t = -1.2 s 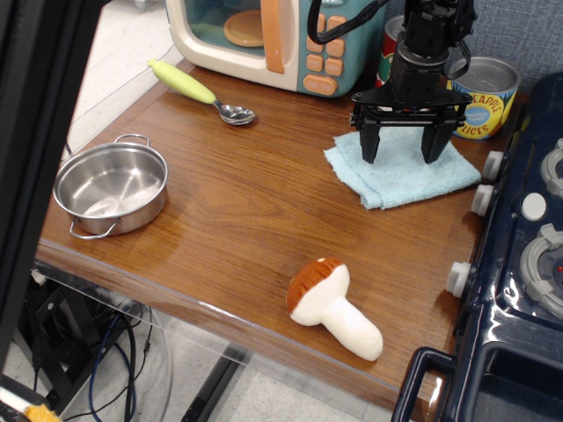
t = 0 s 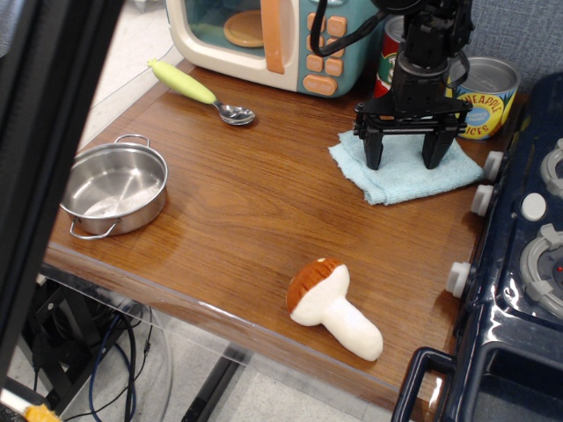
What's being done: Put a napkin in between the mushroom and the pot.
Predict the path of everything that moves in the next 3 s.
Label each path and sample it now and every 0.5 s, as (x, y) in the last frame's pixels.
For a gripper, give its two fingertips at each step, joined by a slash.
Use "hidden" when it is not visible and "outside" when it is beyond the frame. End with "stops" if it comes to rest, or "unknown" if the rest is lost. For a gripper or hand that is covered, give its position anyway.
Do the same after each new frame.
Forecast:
light blue folded cloth: (406, 157) (388, 170) (347, 186) (284, 209) (251, 232) (243, 243) (245, 246)
black robot gripper: (373, 169)/(431, 168) (355, 181)/(413, 178) (315, 197)/(373, 190) (252, 217)/(312, 207) (217, 242)/(280, 232) (215, 237)/(282, 226) (229, 215)/(300, 204)

